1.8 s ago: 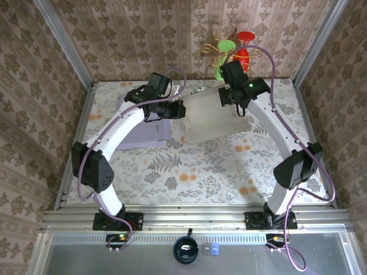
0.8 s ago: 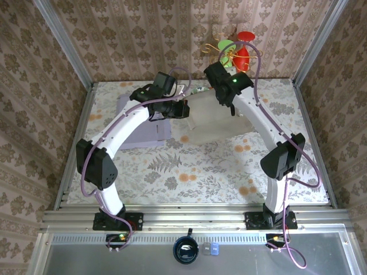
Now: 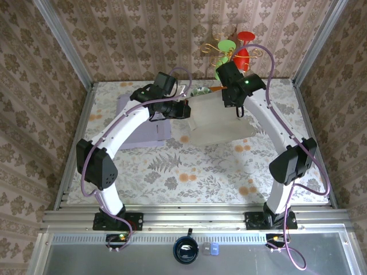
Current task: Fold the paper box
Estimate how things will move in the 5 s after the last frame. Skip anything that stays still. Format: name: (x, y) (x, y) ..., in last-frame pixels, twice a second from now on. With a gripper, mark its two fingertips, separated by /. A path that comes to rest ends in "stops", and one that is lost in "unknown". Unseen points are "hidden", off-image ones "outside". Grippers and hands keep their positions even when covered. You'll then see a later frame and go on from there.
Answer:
white paper box: (220, 117) (218, 116) (213, 127) (210, 137) (206, 146) (204, 147) (201, 149) (200, 150) (199, 150) (200, 150) (202, 151)
robot's left gripper: (189, 114)/(189, 114) (189, 114)/(189, 114) (188, 120)/(189, 120) (187, 136)/(188, 136) (186, 139)/(189, 139) (188, 140)/(189, 140) (184, 141)/(185, 141) (183, 140)/(184, 140) (183, 139)/(183, 139) (176, 139)/(185, 139) (183, 135)/(194, 134)
robot's right gripper: (236, 98)/(239, 98) (236, 97)/(236, 96) (236, 108)/(237, 108) (232, 130)/(232, 130) (231, 134)/(232, 134) (231, 135)/(231, 135) (228, 137)/(228, 137) (226, 139)/(227, 139) stops

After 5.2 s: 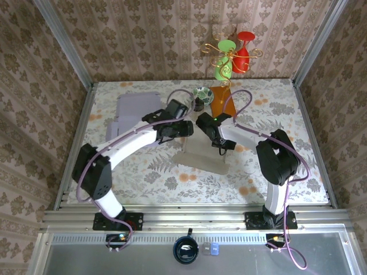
white paper box: (204, 150) (215, 147) (222, 146) (220, 147) (219, 147) (219, 147) (217, 143) (208, 139) (209, 139) stops
robot's left gripper: (179, 130)/(190, 130) (156, 129)/(165, 126) (164, 143)/(172, 141) (171, 143)/(178, 142) (178, 136)/(184, 135) (181, 137)/(187, 137) (177, 138)/(183, 137) (176, 140)/(184, 139) (180, 129)/(187, 127) (176, 134)/(184, 134) (175, 132)/(184, 135)
robot's right gripper: (230, 144)/(230, 144) (238, 157)/(239, 157) (230, 166)/(230, 167) (228, 153)/(233, 162) (235, 136)/(244, 139) (230, 143)/(235, 144) (232, 145)/(232, 145) (228, 151)/(228, 152) (224, 161)/(224, 162) (213, 162)/(216, 169) (234, 127)/(242, 133)

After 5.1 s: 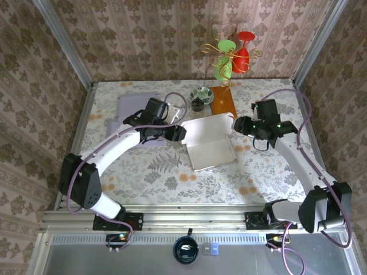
white paper box: (209, 142) (209, 142) (208, 142) (208, 143) (207, 142) (207, 141) (205, 139) (203, 139) (201, 139) (199, 139) (198, 137)
robot's left gripper: (176, 131)/(184, 134) (177, 134)/(185, 138) (181, 132)/(185, 134) (181, 135)/(185, 137) (182, 133)/(184, 134) (182, 134)/(182, 134) (182, 130)/(182, 130) (179, 126)/(180, 126) (179, 126)/(180, 126) (180, 127)/(180, 127) (180, 120)/(181, 120)
robot's right gripper: (237, 126)/(245, 129) (231, 124)/(239, 120) (228, 122)/(234, 119) (226, 122)/(230, 120) (226, 123)/(228, 122) (226, 123)/(227, 122) (226, 121)/(227, 121) (223, 121)/(223, 121) (222, 123)/(222, 123) (223, 127)/(223, 127) (221, 123)/(222, 123)

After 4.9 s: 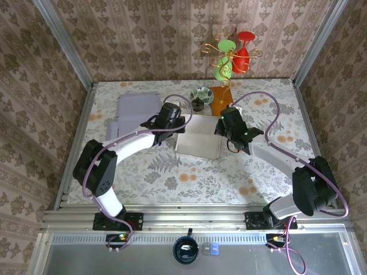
white paper box: (198, 137) (196, 140) (194, 143) (195, 148) (197, 149) (197, 149) (197, 150) (197, 149) (195, 150) (194, 148) (193, 147)
robot's left gripper: (181, 122)/(181, 122) (179, 124)/(180, 124) (177, 129)/(177, 129) (177, 132)/(178, 132) (178, 133)/(179, 133) (179, 133)/(179, 133) (179, 133)/(179, 133) (179, 133)/(179, 133) (179, 134)/(179, 134) (176, 140)/(183, 140) (163, 144)/(173, 140)
robot's right gripper: (222, 123)/(222, 124) (218, 128)/(219, 128) (216, 134)/(216, 134) (205, 140)/(216, 140) (208, 138)/(224, 142) (228, 128)/(236, 137) (217, 135)/(221, 142) (216, 137)/(219, 142) (216, 142)/(218, 146) (214, 145)/(217, 148) (214, 146)/(217, 149)

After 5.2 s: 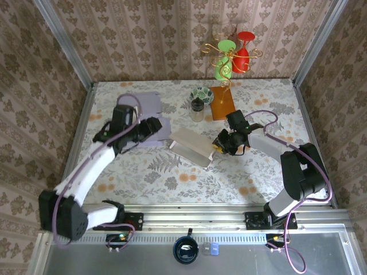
robot's left gripper: (153, 132)/(161, 126) (170, 131)/(176, 129) (174, 139)/(179, 137) (174, 142)/(178, 141) (171, 142)/(176, 141) (174, 143)/(179, 142) (171, 144)/(178, 143) (168, 143)/(176, 141) (171, 149)/(176, 147) (173, 149)/(177, 148) (174, 150)/(178, 149)
robot's right gripper: (214, 146)/(217, 148) (213, 144)/(216, 147) (213, 145)/(216, 148) (214, 146)/(217, 149) (213, 144)/(219, 149) (209, 152)/(217, 158) (210, 155)/(217, 160) (211, 156)/(217, 160) (211, 156)/(217, 160) (212, 157)/(217, 160) (215, 158)/(217, 159)

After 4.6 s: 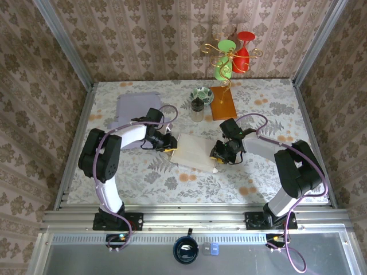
white paper box: (196, 152) (197, 152) (198, 152) (199, 151) (198, 148) (197, 144) (202, 143) (208, 147) (212, 152) stops
robot's left gripper: (173, 149)/(177, 148) (175, 151)/(178, 150) (176, 151)/(179, 151) (176, 151)/(178, 151) (175, 150)/(175, 150) (171, 149)/(175, 148) (183, 139)/(189, 147) (185, 144)/(190, 157) (190, 146)/(193, 158) (196, 148)/(197, 154) (197, 149)/(198, 154)
robot's right gripper: (213, 157)/(217, 160) (215, 157)/(219, 160) (216, 153)/(225, 159) (214, 153)/(222, 159) (209, 148)/(216, 154) (208, 141)/(211, 145) (217, 136)/(219, 142) (223, 143)/(224, 150) (222, 150)/(223, 156) (226, 144)/(225, 155) (247, 132)/(245, 144)

